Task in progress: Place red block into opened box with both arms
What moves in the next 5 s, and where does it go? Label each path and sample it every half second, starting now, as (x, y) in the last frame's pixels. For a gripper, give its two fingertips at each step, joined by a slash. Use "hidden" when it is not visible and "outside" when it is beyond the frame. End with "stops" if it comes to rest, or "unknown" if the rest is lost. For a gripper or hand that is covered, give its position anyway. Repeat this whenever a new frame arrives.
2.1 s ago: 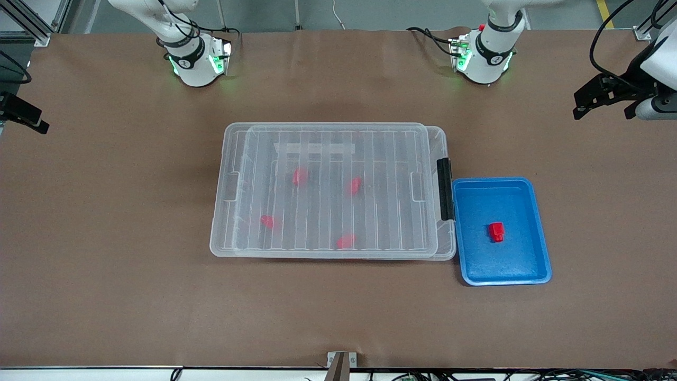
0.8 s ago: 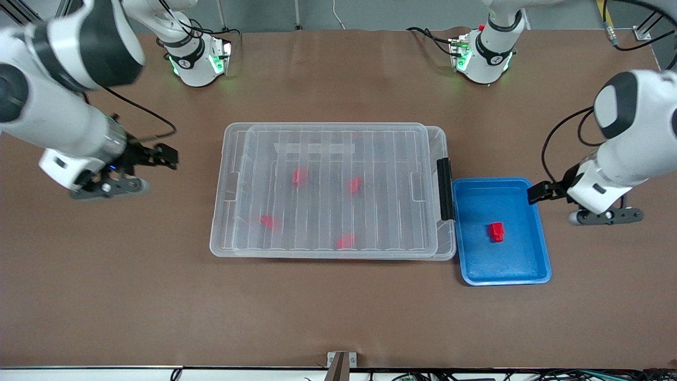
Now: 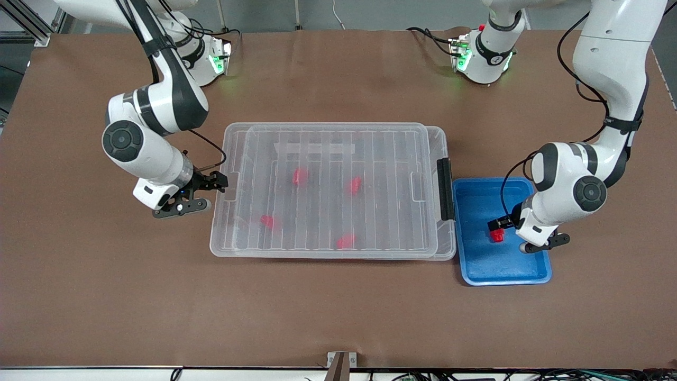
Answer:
clear plastic lid: (325, 189) (325, 189) (318, 189) (290, 189) (263, 189) (249, 189) stops
red block: (496, 232) (497, 233) (500, 235) (512, 229) (474, 210) (418, 196) (395, 195) hidden hidden hidden (391, 196)
robot's left gripper: (492, 228)/(515, 221) (491, 231)/(505, 226) (493, 231)/(503, 228) (510, 228)/(521, 225) (464, 201)/(477, 200) (407, 189)/(419, 188) (388, 185)/(399, 184) (385, 190)/(395, 190) (383, 195)/(404, 195) (403, 193)/(436, 190) (453, 196)/(491, 187)
robot's right gripper: (190, 196)/(222, 189) (195, 199)/(226, 193) (191, 200)/(221, 193) (162, 199)/(193, 192) (132, 200)/(162, 191) (117, 198)/(147, 190) (104, 193)/(138, 191) (40, 140)/(79, 148) outside/(28, 113) outside/(27, 118) outside/(31, 118)

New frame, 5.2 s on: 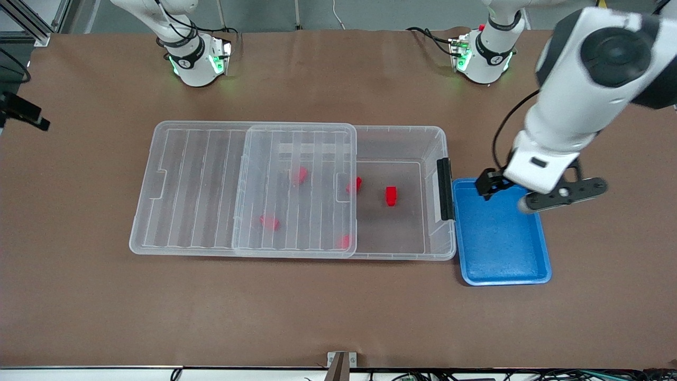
clear plastic lid: (249, 189) (249, 189) (249, 189) (254, 189) (271, 189) (287, 189) (304, 189) (317, 189) stops
robot's left gripper: (487, 196)/(528, 186) (539, 172)/(582, 165) (604, 132)/(653, 130) (596, 118)/(644, 117) (599, 118)/(647, 117) (601, 118)/(649, 117) (600, 117)/(648, 115) stops
robot's right gripper: (5, 125)/(47, 128) (86, 179)/(95, 177) (133, 182)/(133, 182) (148, 183)/(148, 183) (169, 183)/(169, 183) (192, 185)/(192, 185) (206, 187)/(207, 187) (209, 188)/(209, 188) (210, 189)/(212, 188) (112, 184)/(137, 182) (0, 136)/(45, 142)

